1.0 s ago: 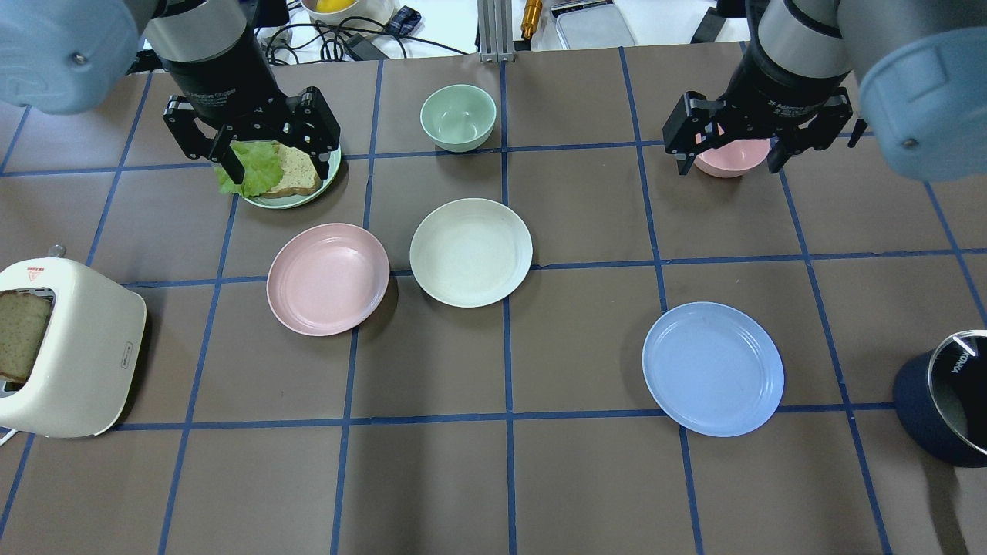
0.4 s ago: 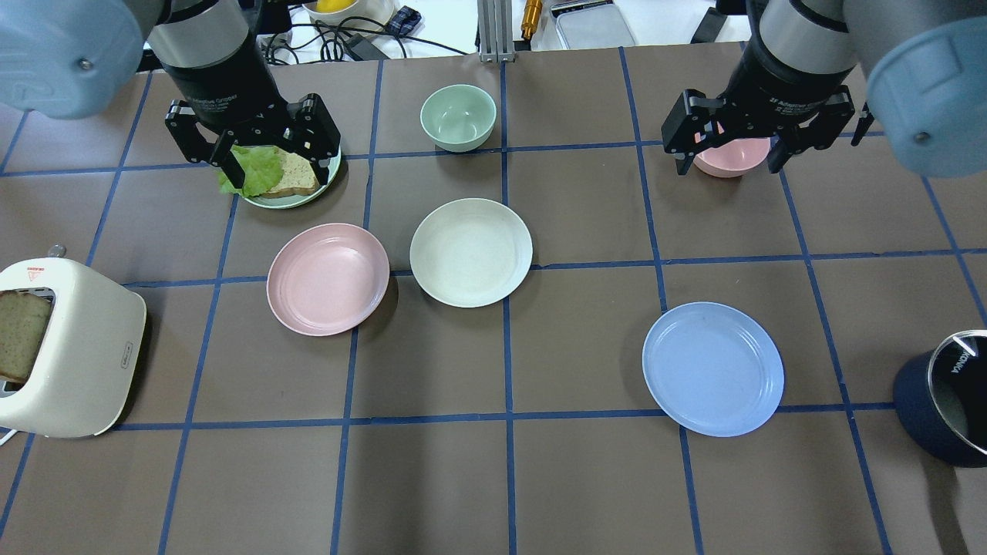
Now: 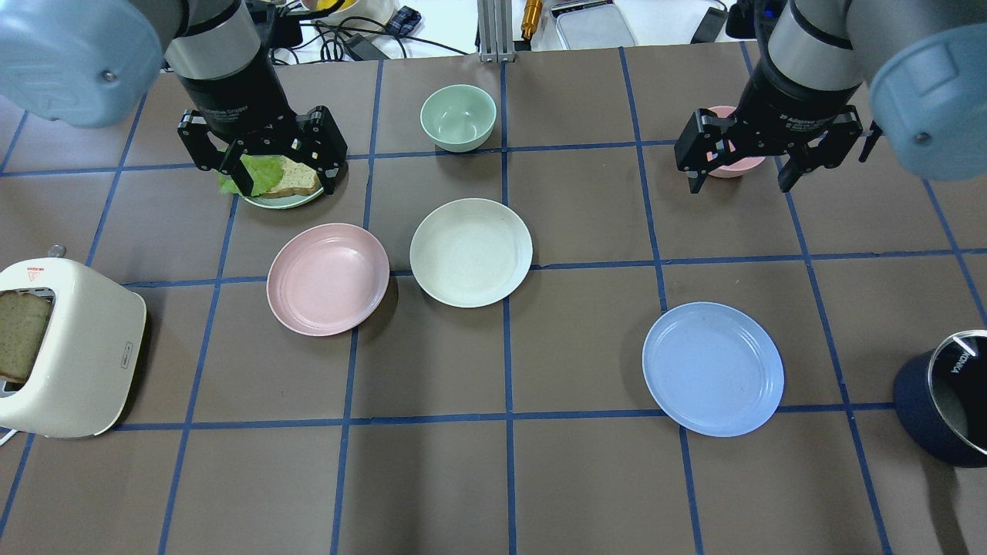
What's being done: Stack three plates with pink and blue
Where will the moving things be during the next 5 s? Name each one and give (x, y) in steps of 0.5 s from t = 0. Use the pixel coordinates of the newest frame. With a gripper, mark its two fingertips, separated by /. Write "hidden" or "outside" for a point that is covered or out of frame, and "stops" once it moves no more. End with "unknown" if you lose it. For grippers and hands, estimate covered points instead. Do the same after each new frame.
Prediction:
pink plate: (327, 279) (327, 279) (327, 279) (327, 278) (328, 270) (331, 254) (394, 252) (461, 251) (472, 249) stops
blue plate: (713, 368) (713, 368) (713, 368) (713, 368) (713, 368) (713, 368) (713, 363) (713, 358) (715, 337) (714, 300) (679, 269)
robot's left gripper: (254, 190)/(328, 188) (298, 229)/(363, 230) (351, 279)/(407, 286) (358, 284)/(402, 293) (376, 283)/(384, 285) (382, 244)/(386, 245) (442, 210)/(446, 211) (517, 225)/(521, 225) (518, 217)/(537, 217) (471, 171)/(525, 173) (396, 170)/(460, 169)
robot's right gripper: (695, 186)/(778, 186) (741, 228)/(819, 233) (772, 287)/(843, 294) (758, 341)/(822, 351) (754, 367)/(815, 379) (740, 360)/(797, 374) (751, 366)/(784, 375) (773, 369)/(779, 370) (785, 347)/(788, 348) (806, 306)/(809, 307) (746, 275)/(748, 276)

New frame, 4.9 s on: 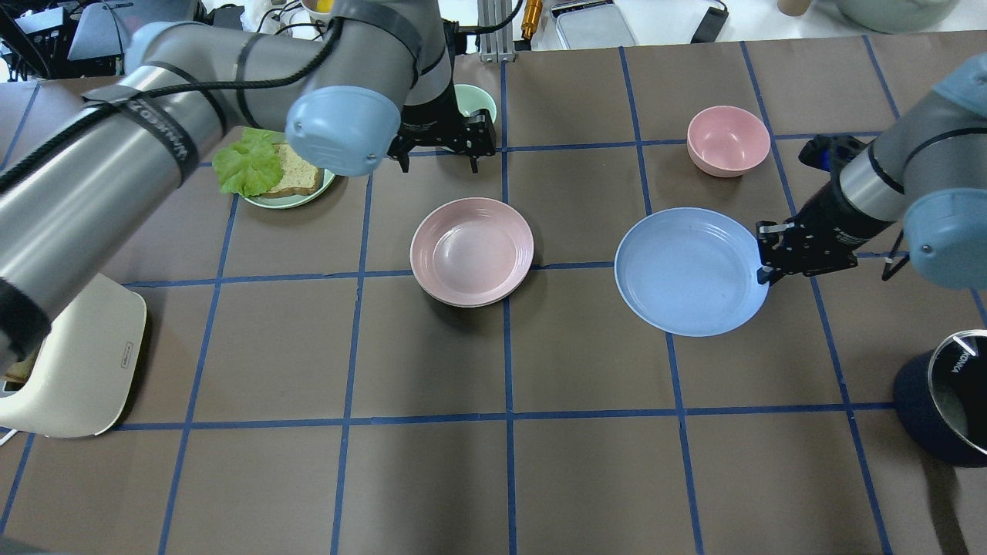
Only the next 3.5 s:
blue plate: (692, 271) (597, 254) (522, 242) (488, 248) (481, 248) (474, 248) stops
robot's left gripper: (407, 167)/(470, 167) (332, 193)/(406, 191) (285, 207)/(365, 201) (285, 189)/(364, 181) (281, 187)/(360, 180) (273, 183)/(352, 176) stops
robot's right gripper: (758, 278)/(761, 279) (664, 266)/(666, 267) (575, 255)/(577, 256) (544, 261)/(548, 263) (537, 227)/(564, 238) (631, 157)/(694, 168) (718, 141)/(797, 148) (689, 159)/(773, 167)

